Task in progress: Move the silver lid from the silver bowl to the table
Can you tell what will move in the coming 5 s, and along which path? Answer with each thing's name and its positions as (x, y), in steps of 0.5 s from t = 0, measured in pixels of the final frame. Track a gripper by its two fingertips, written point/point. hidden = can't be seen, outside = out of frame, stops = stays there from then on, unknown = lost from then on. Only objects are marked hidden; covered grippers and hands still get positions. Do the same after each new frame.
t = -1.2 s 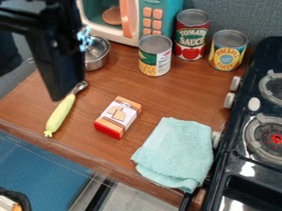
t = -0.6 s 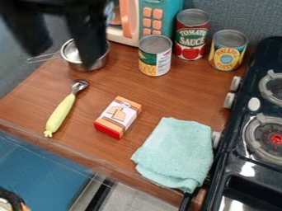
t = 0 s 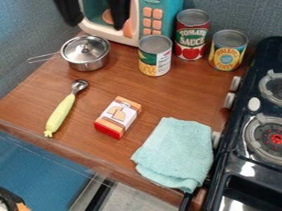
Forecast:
silver lid: (85, 49) (85, 49) (85, 49) (85, 49) (85, 49) (85, 49) (84, 49) (82, 49) (80, 49) (82, 49) (84, 36)
black robot gripper: (74, 25)/(119, 29) (81, 19)/(122, 21) (74, 19)/(111, 19) (70, 25)/(104, 26) (67, 34)/(98, 34) (65, 44)/(96, 45) (67, 48)/(96, 50) (69, 51)/(95, 53) (73, 50)/(91, 53) (78, 49)/(87, 51) (79, 37)/(90, 38)

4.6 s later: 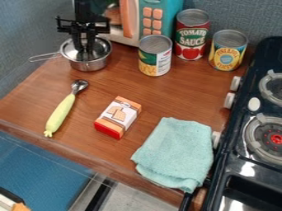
silver lid: (84, 49) (85, 33) (85, 26) (108, 40) (144, 53) (169, 58) (171, 64) (181, 71) (187, 78) (183, 87) (175, 93)
black robot gripper: (80, 50)/(89, 51) (79, 34)/(90, 34) (79, 26)/(91, 26) (102, 40)/(114, 41) (138, 53)/(150, 54) (161, 60)/(173, 62) (164, 65)/(175, 67) (174, 71)/(186, 74) (181, 79)/(192, 81) (176, 85)/(188, 89) (167, 87)/(183, 91)

